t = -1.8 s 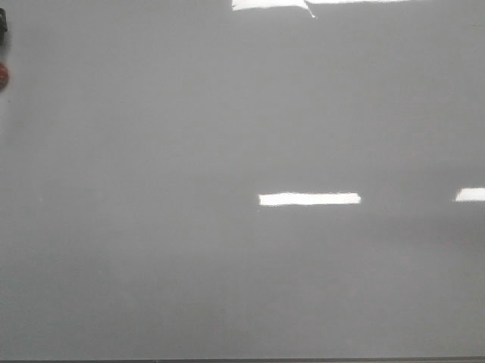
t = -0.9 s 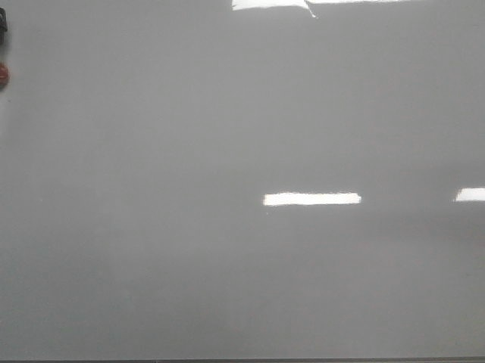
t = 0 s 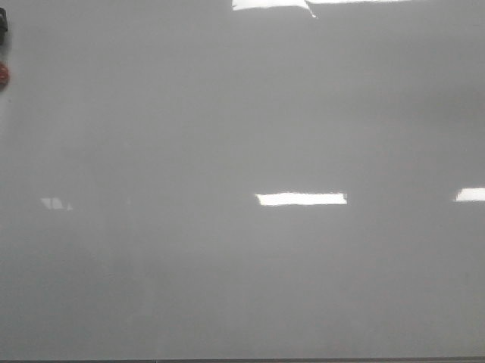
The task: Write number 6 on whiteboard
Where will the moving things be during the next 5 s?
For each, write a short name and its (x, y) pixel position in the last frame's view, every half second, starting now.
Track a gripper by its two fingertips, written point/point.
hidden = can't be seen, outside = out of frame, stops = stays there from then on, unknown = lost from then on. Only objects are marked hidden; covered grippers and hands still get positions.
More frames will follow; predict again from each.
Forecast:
whiteboard marker with red magnet: (2, 54) (2, 54) (2, 54) (2, 54) (2, 54) (2, 54) (2, 53) (2, 51) hidden (148, 62) (251, 90)
left gripper: outside outside outside outside outside (9, 99)/(7, 78) (6, 102)/(12, 77) (4, 104)/(16, 80) outside (109, 131)/(125, 111) (195, 175)/(217, 153)
right gripper: outside outside outside outside (465, 65)/(483, 82) (465, 65)/(483, 82) (464, 64)/(483, 81) (463, 63)/(482, 80) outside (470, 64)/(473, 33) (348, 135)/(342, 78)

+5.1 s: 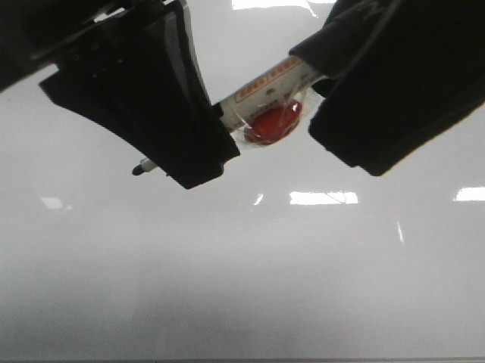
whiteboard marker with red magnet: (263, 92) (265, 94) (265, 93) (391, 18) (421, 10) (398, 12) (363, 78) (345, 98) (409, 62) (419, 43) (413, 38)
left gripper: (205, 179)/(227, 157) (209, 179)/(230, 157) (202, 190)/(221, 143) (80, 87)/(100, 55) (19, 31)/(29, 15) (5, 22)/(15, 6) (6, 23)/(17, 5) (7, 21)/(17, 1) (10, 28)/(22, 7) (176, 51)/(195, 16) (338, 116)/(367, 74)
right gripper: (330, 146)/(322, 85) (311, 112)/(303, 64) (308, 106)/(301, 61) outside (441, 29)/(436, 8) (415, 23)/(410, 4) (378, 86)/(375, 70) (359, 105)/(357, 90) (441, 65)/(438, 33) (473, 43)/(474, 10) (474, 38)/(476, 8)

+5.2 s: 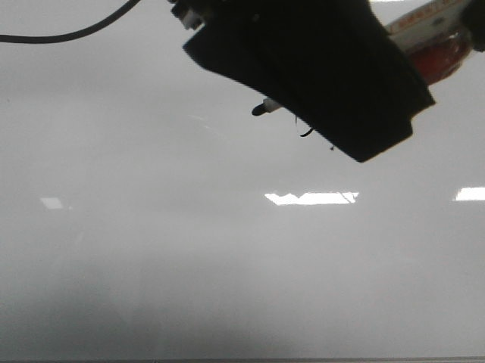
whiteboard marker with red magnet: (413, 38) (415, 39) (259, 69) hidden hidden hidden hidden hidden hidden hidden hidden
left gripper: (386, 147)/(419, 104) (379, 111)/(405, 77) (230, 117)/(248, 97) outside outside (2, 59)/(5, 45) outside outside outside outside outside

